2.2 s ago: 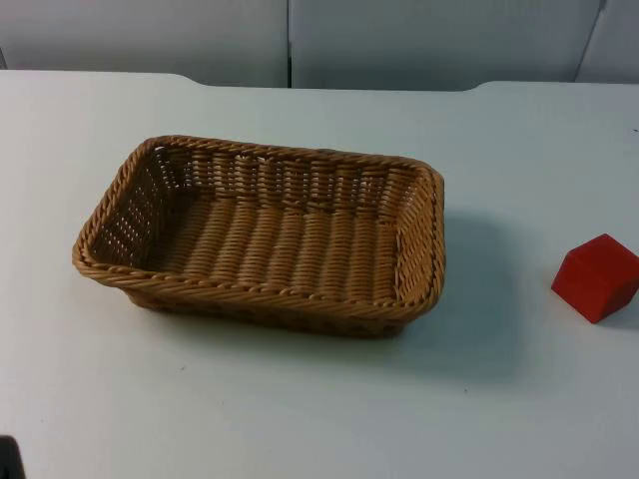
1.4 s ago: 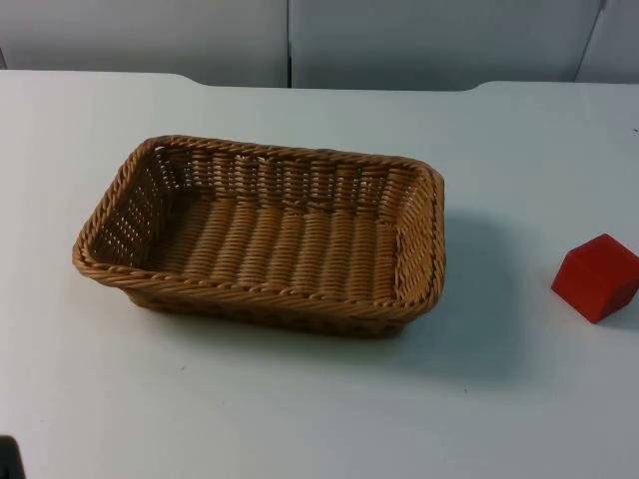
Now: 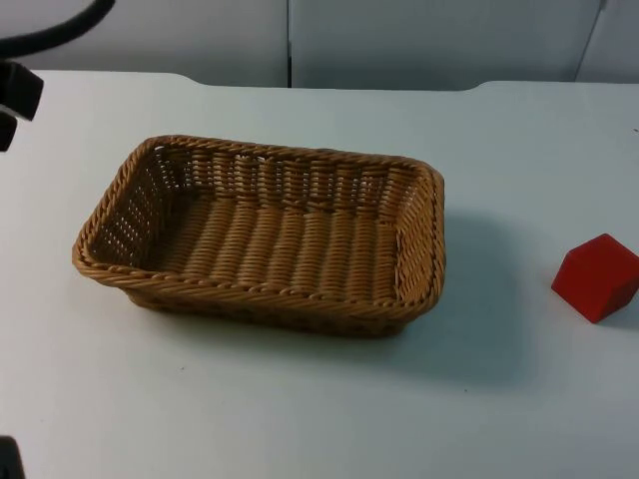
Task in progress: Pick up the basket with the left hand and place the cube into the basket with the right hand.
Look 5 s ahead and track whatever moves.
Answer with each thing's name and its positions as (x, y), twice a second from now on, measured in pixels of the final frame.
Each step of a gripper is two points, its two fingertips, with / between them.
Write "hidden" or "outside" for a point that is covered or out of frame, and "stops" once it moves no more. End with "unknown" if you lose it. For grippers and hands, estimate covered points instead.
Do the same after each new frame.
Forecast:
left gripper: (5, 151)/(0, 145) (41, 167)/(13, 162) (77, 183)/(25, 179) (113, 200)/(38, 197) (154, 168)/(81, 174) (213, 137)/(144, 155) (253, 119)/(189, 137) (258, 123)/(200, 122) (216, 138)/(162, 126) (158, 156)/(104, 144) (143, 187)/(89, 174)

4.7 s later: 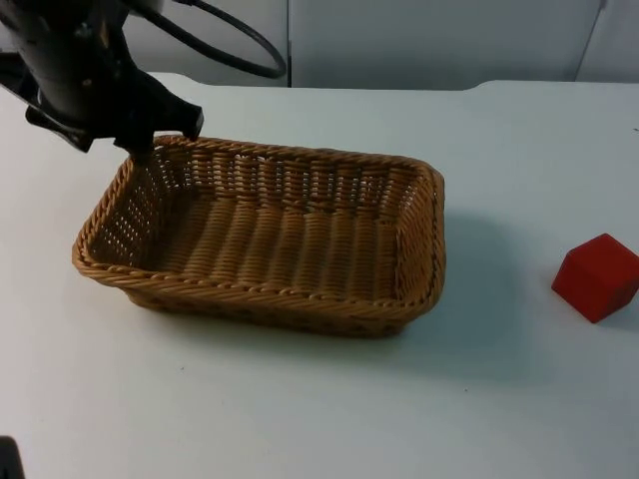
brown wicker basket: (267, 237) (267, 237) (267, 239) (290, 243) (318, 236) (307, 211) (300, 195) (318, 178) (310, 145) (316, 128) (347, 104)
left gripper: (140, 163)/(85, 152) (146, 203)/(92, 190) (136, 208)/(108, 199) (154, 211)/(136, 203) (183, 188)/(165, 182) (172, 154)/(154, 148) (169, 129)/(150, 124) (191, 105)/(171, 103) (181, 78)/(160, 76) (179, 62)/(158, 61) (200, 44)/(178, 47)

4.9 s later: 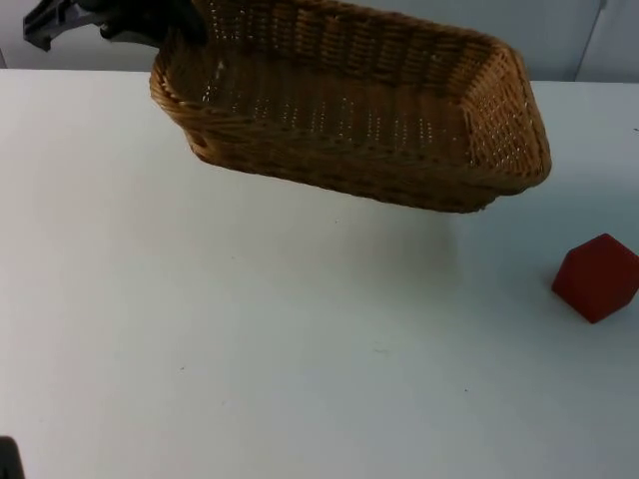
brown wicker basket: (348, 104) (341, 107) (334, 110) stops

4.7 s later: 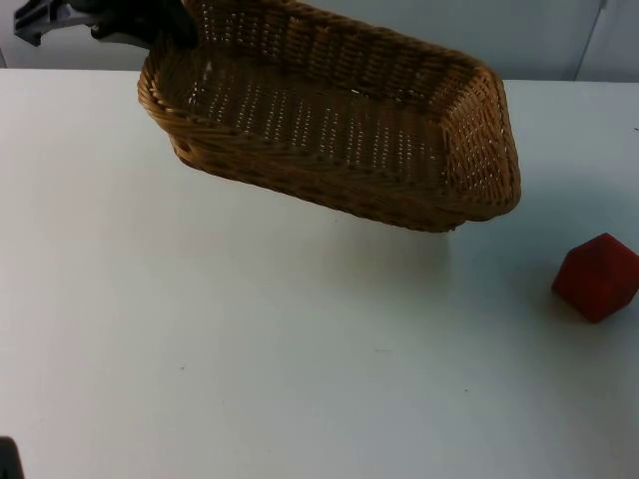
brown wicker basket: (330, 113) (330, 113) (330, 113) (330, 112) (326, 104) (323, 99) stops
red cube: (597, 278) (597, 278) (597, 278) (597, 278) (597, 278) (597, 278) (597, 278) (598, 219) (539, 146) (440, 66) (401, 80)
right gripper: outside outside (637, 243)/(637, 226) (600, 272)/(637, 253) (585, 282)/(637, 262) (576, 282)/(630, 262) (572, 297)/(622, 274) (580, 231)/(627, 210) (525, 154)/(573, 134) (428, 71)/(481, 51) (387, 88)/(441, 66)

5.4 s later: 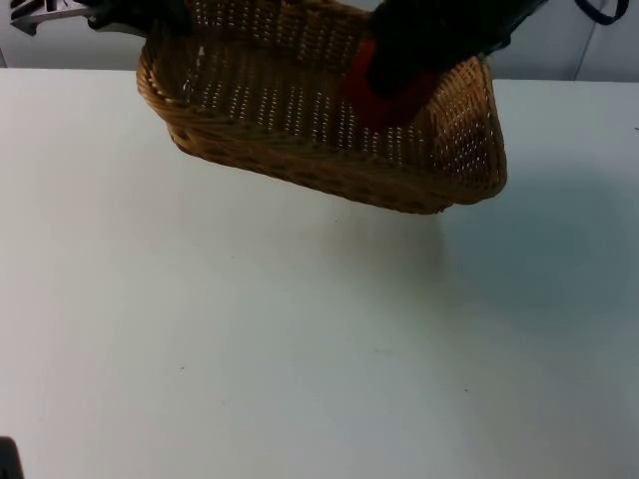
brown wicker basket: (323, 98) (323, 98) (316, 102) (312, 104) (312, 104) (312, 105) (306, 97) (328, 154) (361, 189) (381, 207) (372, 223)
red cube: (390, 83) (380, 58) (402, 122) (415, 160) (416, 159) (414, 161) (407, 153) (437, 216) (471, 242) (489, 253) (473, 261)
left gripper: (187, 36)/(165, 39) (187, 36)/(165, 39) (185, 35)/(163, 38) (185, 35)/(163, 38) (185, 35)/(163, 38) (185, 35)/(163, 38) (182, 25)/(160, 28) (198, 75)/(174, 76) (224, 118)/(198, 121) (241, 143)/(214, 149) (244, 141)/(203, 159)
right gripper: (377, 93)/(431, 71) (366, 70)/(421, 50) (383, 60)/(443, 49) (392, 55)/(455, 48) outside outside outside outside outside outside outside

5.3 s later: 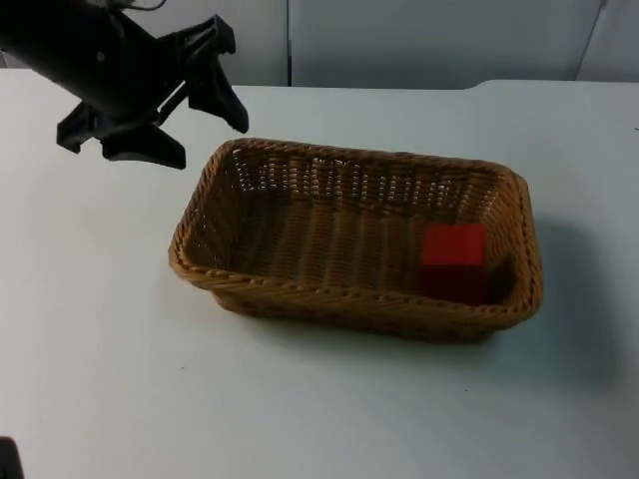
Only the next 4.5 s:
left gripper: (246, 132)/(184, 167) (165, 55)/(106, 68) outside outside outside outside outside outside outside outside

